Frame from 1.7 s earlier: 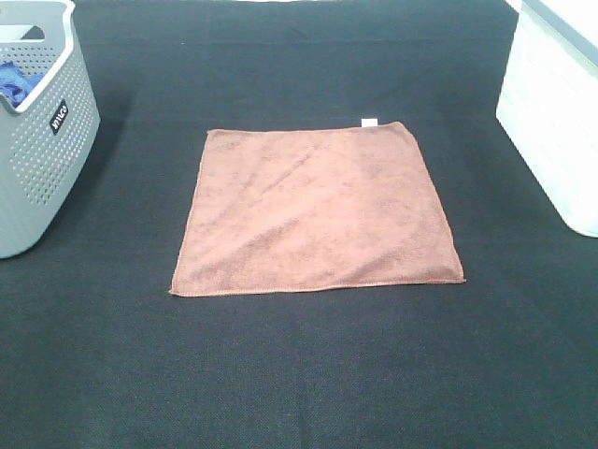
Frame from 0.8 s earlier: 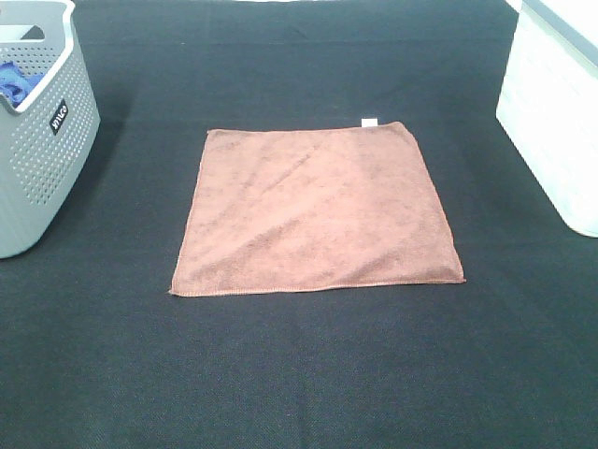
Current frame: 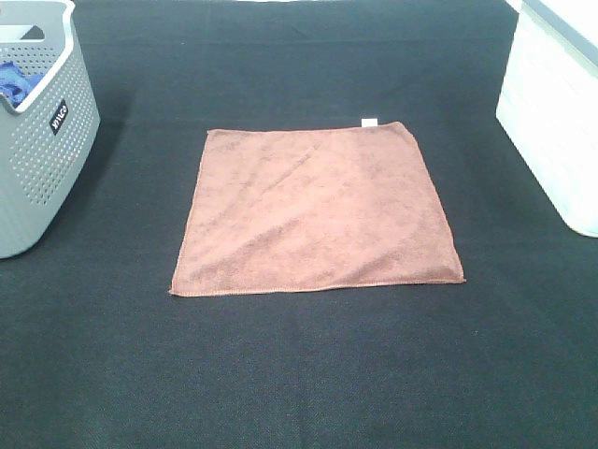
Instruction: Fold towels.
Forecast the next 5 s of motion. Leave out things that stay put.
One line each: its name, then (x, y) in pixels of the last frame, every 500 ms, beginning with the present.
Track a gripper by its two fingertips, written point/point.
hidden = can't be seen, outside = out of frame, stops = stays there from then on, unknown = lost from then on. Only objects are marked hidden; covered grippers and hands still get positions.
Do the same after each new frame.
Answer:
left gripper: outside outside outside outside outside outside outside outside (136, 245)/(85, 282) (165, 246)/(127, 282) (197, 244)/(163, 278)
right gripper: outside outside outside outside outside outside outside (524, 248)/(567, 264) (456, 237)/(513, 257) (426, 249)/(477, 267) (410, 251)/(460, 270)

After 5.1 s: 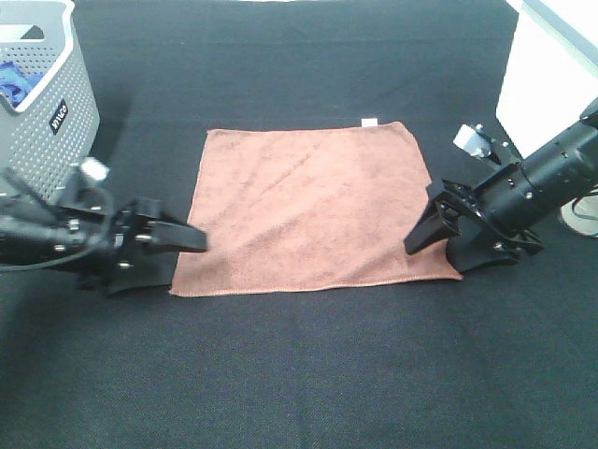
orange towel: (314, 212) (313, 211) (319, 210) (320, 246) (321, 261) (322, 222) (320, 205) (319, 195) stops
left gripper: (206, 244)/(172, 278) (226, 252)/(214, 266) (221, 263)/(215, 272) (193, 310)/(187, 320) (175, 312)/(168, 322) (177, 216)/(173, 223) (193, 177)/(189, 184) (210, 156)/(194, 166) (219, 163)/(182, 177) (227, 171)/(187, 186) (238, 181)/(200, 199)
right gripper: (407, 251)/(458, 270) (406, 256)/(431, 264) (415, 264)/(431, 267) (438, 317)/(454, 320) (448, 315)/(465, 320) (430, 184)/(445, 190) (417, 163)/(429, 169) (405, 156)/(424, 164) (406, 159)/(448, 175) (426, 168)/(477, 185) (431, 177)/(485, 191)

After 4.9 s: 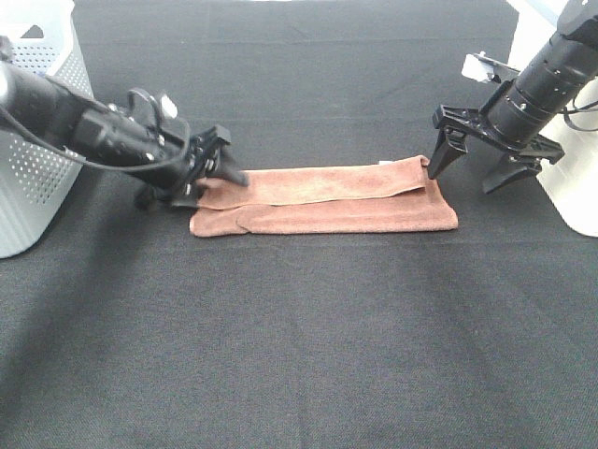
orange towel: (320, 199) (310, 198) (290, 190) (266, 179) (292, 191) (300, 194) stops
left gripper: (248, 181)/(202, 202) (213, 181)/(194, 192) (216, 152)/(206, 159) (238, 110)/(228, 115) (322, 140)/(298, 153) (356, 128)/(312, 148) (304, 105)/(258, 124) (265, 103)/(222, 122) (264, 104)/(221, 123) (264, 104)/(221, 123) outside
right gripper: (431, 177)/(485, 191) (431, 177)/(485, 191) (431, 177)/(485, 191) (431, 177)/(485, 191) (431, 177)/(485, 191) (413, 165)/(464, 183) (333, 128)/(376, 153) (301, 136)/(335, 164) (330, 162)/(361, 187) (365, 155)/(404, 170) (406, 116)/(462, 112)

